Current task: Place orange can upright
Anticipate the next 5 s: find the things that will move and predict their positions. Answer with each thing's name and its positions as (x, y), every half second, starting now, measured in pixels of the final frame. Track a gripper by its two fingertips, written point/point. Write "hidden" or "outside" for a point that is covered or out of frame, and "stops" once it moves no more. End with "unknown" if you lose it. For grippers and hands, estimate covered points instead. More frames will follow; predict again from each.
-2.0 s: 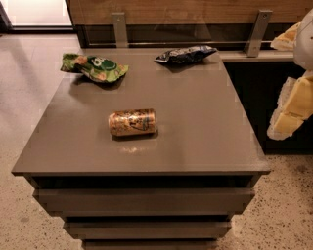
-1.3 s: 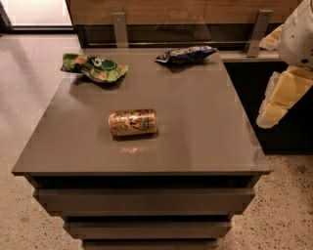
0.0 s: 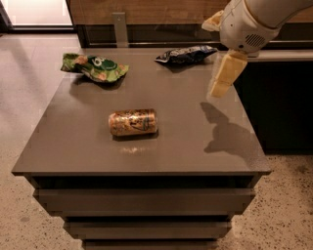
robot gripper: (213, 98)/(203, 26) (194, 99)/(183, 29) (176, 99)/(162, 32) (159, 101)/(145, 36) (146, 106)/(134, 44) (137, 113)/(127, 56) (134, 125)/(128, 72) (134, 137)/(129, 85) (135, 141)/(131, 98) (135, 135)/(132, 107) (134, 132)/(133, 109)

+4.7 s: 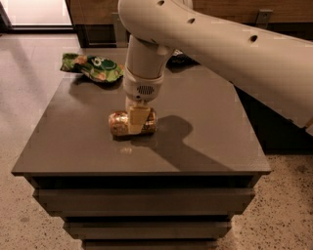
orange can: (133, 122) (132, 119) (131, 105) (129, 94) (126, 90) (128, 87) (127, 86) (130, 88) (134, 90) (139, 92) (143, 94)
robot gripper: (134, 133)/(133, 110) (134, 130)/(132, 107) (131, 117)/(129, 94) (128, 105)/(126, 83) (123, 101)/(121, 79) (125, 98)/(125, 75) (124, 98)/(125, 74) (128, 101)/(130, 75) (132, 104)/(135, 77) (136, 106)/(141, 78) (141, 108)/(146, 80)

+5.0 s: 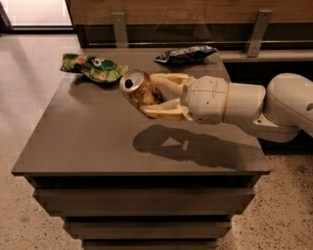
orange can: (143, 94) (145, 93) (144, 94) (141, 95) (139, 97) (139, 99) (139, 99) (145, 98) (151, 96) (153, 96) (157, 97)
robot gripper: (141, 108)/(146, 80) (142, 108)/(148, 80) (142, 109)/(148, 81) (140, 111)/(146, 81) (139, 113)/(144, 82) (139, 115)/(147, 85) (139, 116)/(148, 86) (145, 115)/(154, 85) (150, 114)/(159, 83) (151, 114)/(162, 84) (155, 113)/(167, 85)

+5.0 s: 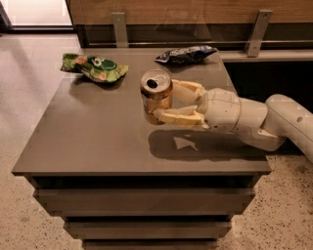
orange can: (157, 97) (159, 97) (162, 97) (165, 99) (168, 102) (170, 105) (173, 106) (174, 108) (176, 109) (176, 110) (177, 111)
robot gripper: (155, 113)/(167, 85) (157, 113)/(169, 85) (160, 112)/(172, 85) (163, 113)/(175, 87) (166, 116)/(178, 91) (168, 118)/(180, 94) (170, 119)/(182, 95) (172, 119)/(184, 97) (173, 120)/(185, 98) (174, 121)/(186, 99) (175, 122)/(187, 101)

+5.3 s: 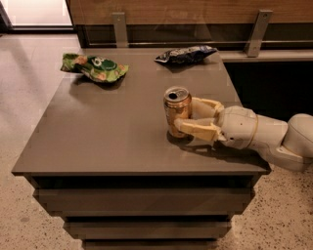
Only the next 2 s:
orange can: (178, 112) (193, 117) (199, 118) (196, 116) (189, 112)
robot gripper: (176, 123)/(187, 102) (180, 140)/(196, 89) (181, 146)/(200, 84) (180, 144)/(198, 82) (179, 142)/(196, 77)

